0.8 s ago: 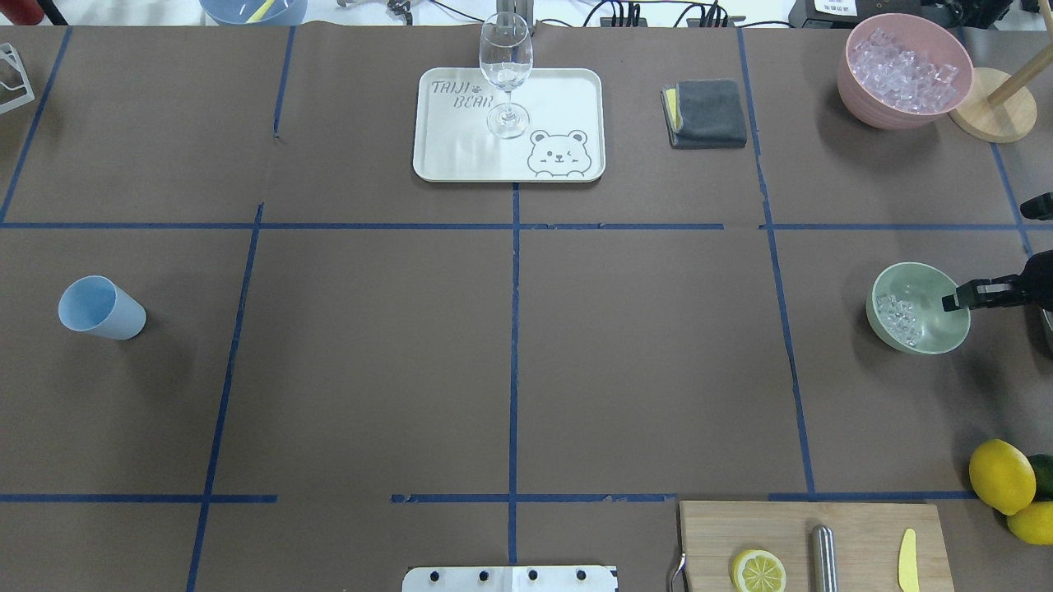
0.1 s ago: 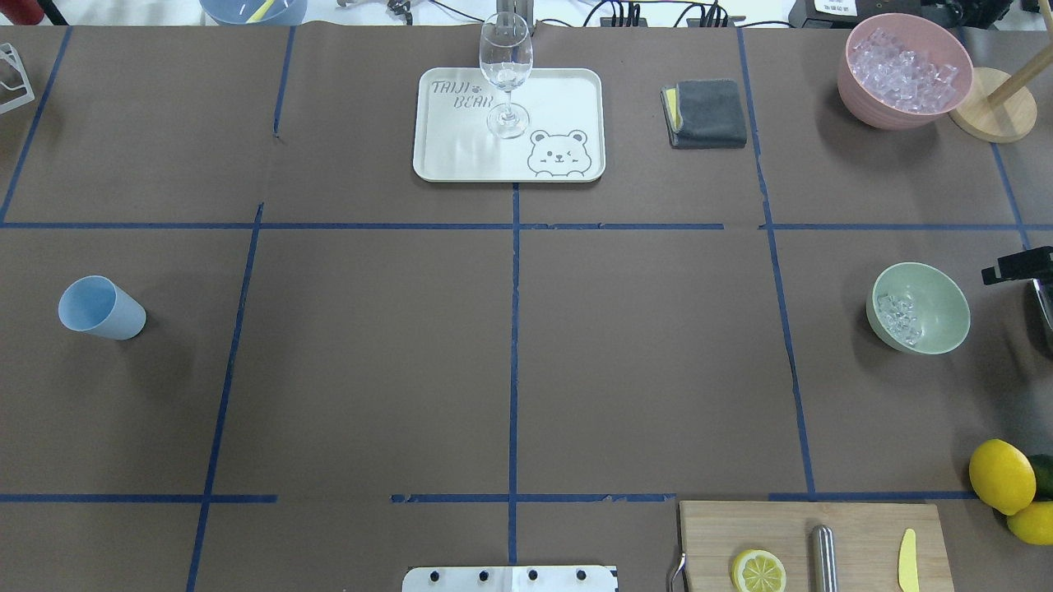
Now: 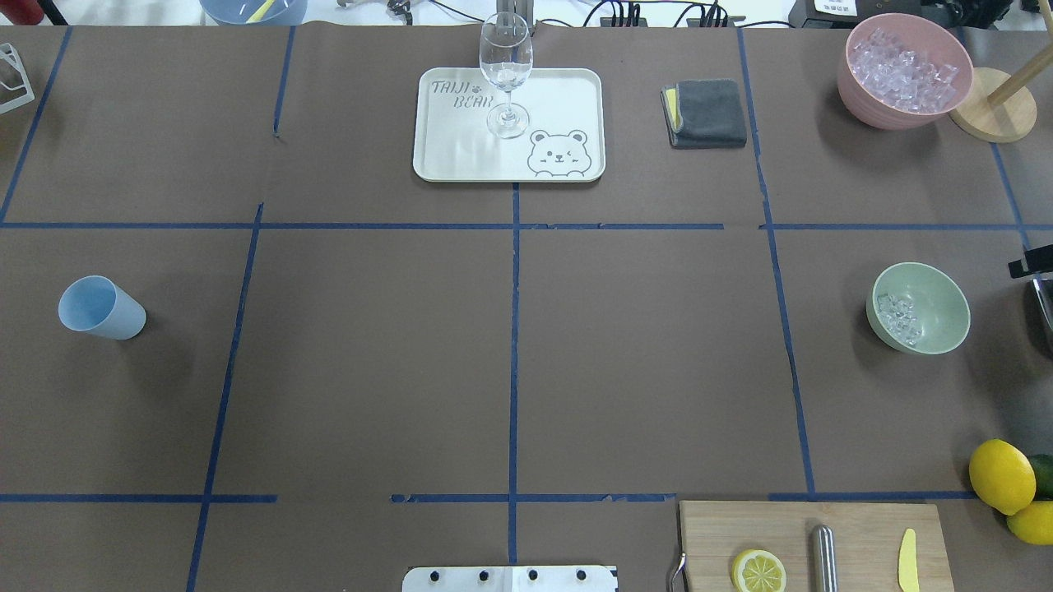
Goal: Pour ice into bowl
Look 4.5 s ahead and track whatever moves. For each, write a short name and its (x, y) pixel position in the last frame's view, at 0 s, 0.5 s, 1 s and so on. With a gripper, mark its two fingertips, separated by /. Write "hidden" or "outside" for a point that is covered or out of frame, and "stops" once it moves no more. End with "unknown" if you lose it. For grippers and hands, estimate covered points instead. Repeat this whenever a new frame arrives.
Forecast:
robot's right gripper: (1009, 272)/outside outside outside outside outside outside outside outside outside outside

